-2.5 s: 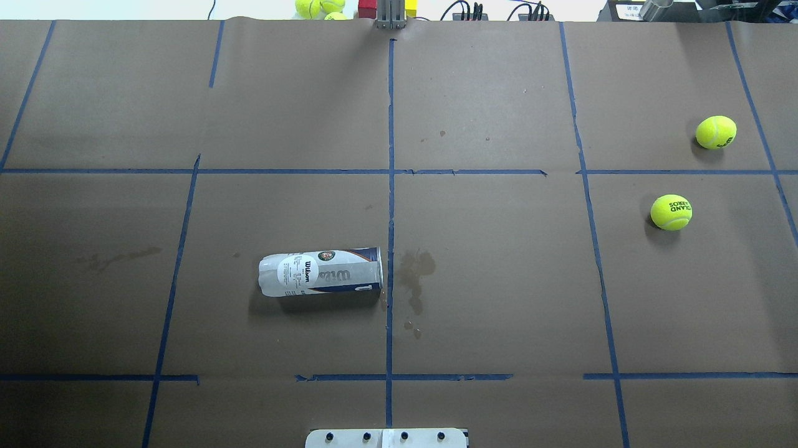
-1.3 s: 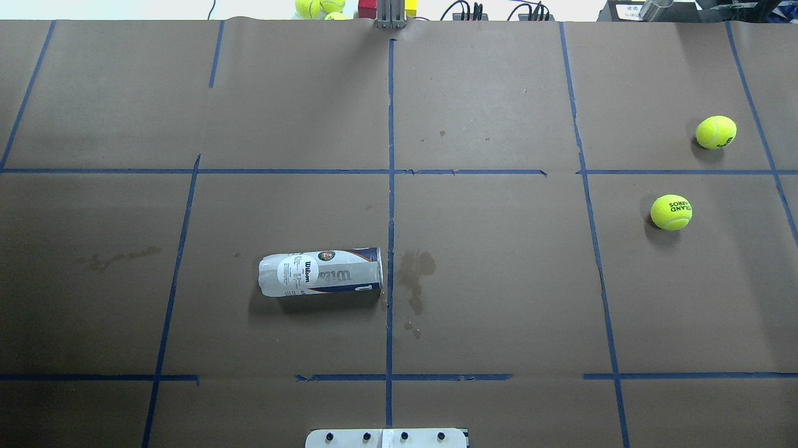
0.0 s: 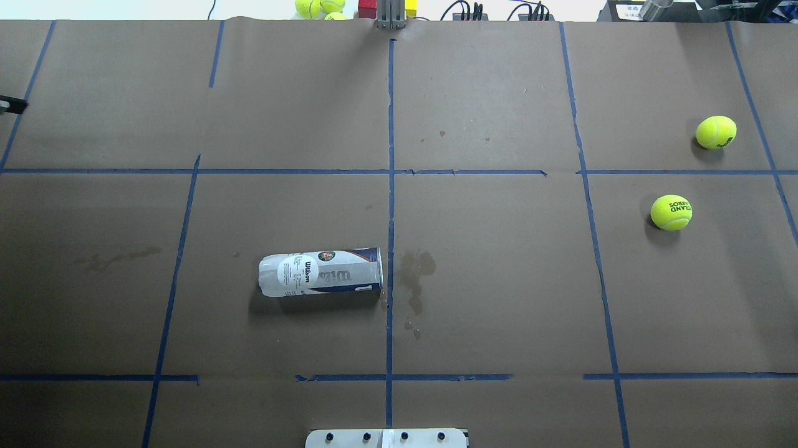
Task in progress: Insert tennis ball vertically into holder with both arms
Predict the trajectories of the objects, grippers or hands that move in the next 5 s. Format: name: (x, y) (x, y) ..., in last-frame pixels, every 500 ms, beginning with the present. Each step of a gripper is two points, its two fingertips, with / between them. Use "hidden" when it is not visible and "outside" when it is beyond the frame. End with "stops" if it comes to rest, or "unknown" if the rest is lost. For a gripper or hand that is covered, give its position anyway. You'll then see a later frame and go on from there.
robot's left gripper: outside/(28, 104) (116, 73)/(135, 121) (201, 108)/(217, 154) (265, 132)/(284, 178) (309, 156)/(331, 206) (325, 197)/(338, 251) (342, 221)/(349, 273) (355, 226)/(361, 276) (357, 233)/(366, 282) (358, 237)/(368, 285) (363, 238)/(372, 285)

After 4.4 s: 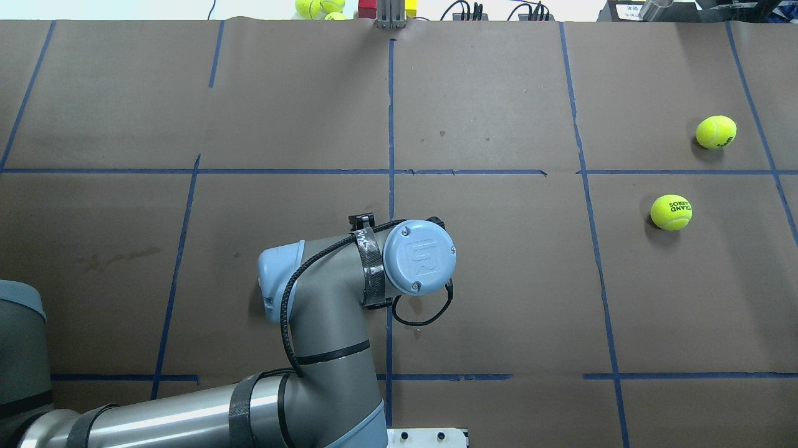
Wilson tennis ball can: hidden (320, 273) (320, 273) hidden (320, 273) (320, 273) (324, 270) hidden hidden hidden (420, 175)
robot's left gripper: (357, 236)/(366, 285) (362, 238)/(372, 285) (360, 239)/(370, 286) (354, 244)/(363, 290) (356, 250)/(364, 295) (359, 252)/(366, 292) (372, 244)/(379, 282) (406, 207)/(419, 251) (443, 178)/(465, 225) (454, 160)/(483, 208) (429, 145)/(458, 187)

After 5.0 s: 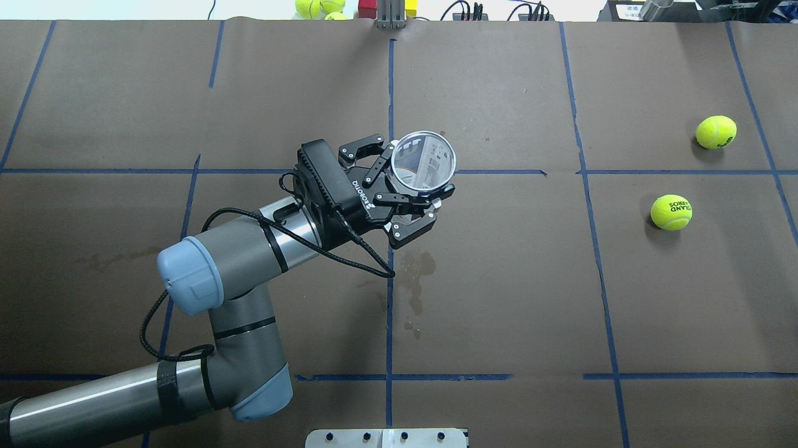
Wilson tennis ball can: (420, 175) (407, 178) (383, 188) stops
robot's left gripper: (427, 145)/(456, 186) (397, 148)/(425, 180) (379, 153)/(409, 178) stops
robot's right gripper: outside outside outside outside outside outside outside (709, 185)/(749, 169) (672, 200)/(713, 184) (665, 210)/(705, 194) (653, 217)/(691, 201)

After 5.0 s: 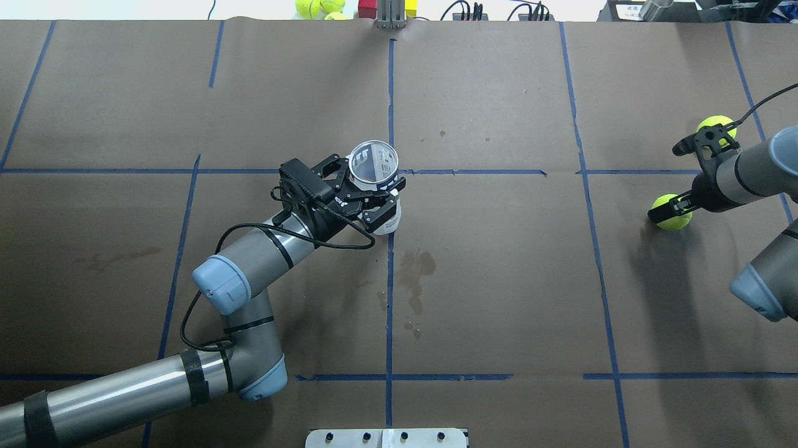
yellow Roland Garros tennis ball: (671, 213) (671, 213) (628, 193) (585, 173) (541, 153) (475, 138) (408, 123) (382, 124) (384, 134) (385, 145) (384, 184)
robot's right gripper: (652, 217)/(690, 201) (647, 219)/(680, 205) (637, 209)/(663, 197) (605, 182)/(637, 170) (516, 153)/(555, 149) (408, 124)/(453, 126) (359, 113)/(404, 116) (356, 136)/(399, 137) (363, 143)/(404, 143) (365, 145)/(407, 145) (356, 143)/(411, 143)

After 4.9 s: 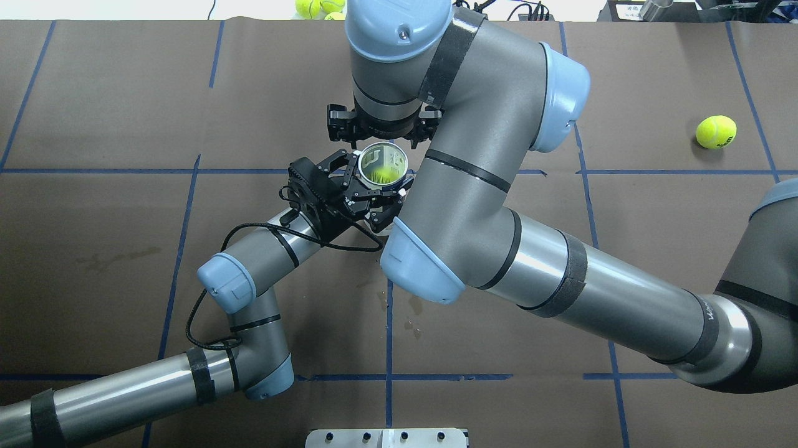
yellow Roland Garros tennis ball: (384, 178) (384, 203) (384, 220) stops
robot's right gripper: (357, 144)/(410, 143) (356, 142)/(417, 141) (427, 121)/(486, 116) (539, 90)/(594, 76) (634, 91)/(683, 67) (674, 87)/(714, 62) (711, 109)/(745, 83) (718, 126)/(749, 100) (719, 132)/(750, 106) (709, 139)/(740, 113) (700, 148)/(731, 122)

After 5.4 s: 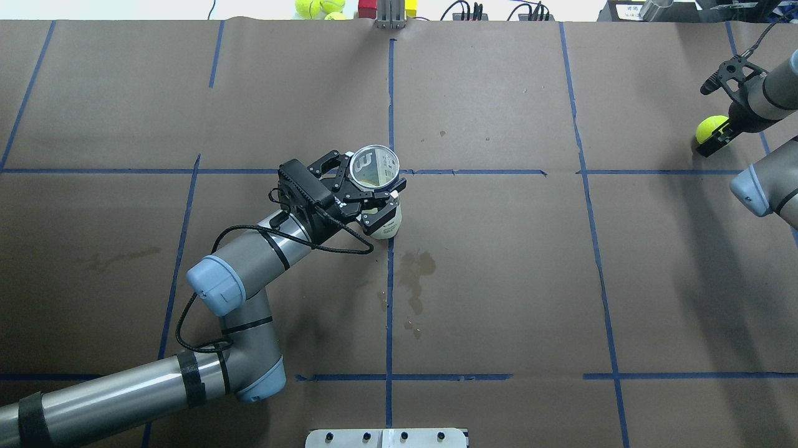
yellow Wilson tennis ball: (716, 132) (714, 131) (670, 108) (586, 106) (507, 118) (437, 128) (403, 143) (391, 160) (380, 178) (380, 190) (382, 193)
robot's right gripper: (701, 151)/(731, 125) (697, 141)/(721, 121) (654, 113)/(680, 99) (553, 117)/(585, 109) (457, 135)/(499, 133) (387, 138)/(433, 137) (359, 130)/(404, 129) (355, 145)/(399, 143) (346, 146)/(408, 142) stops

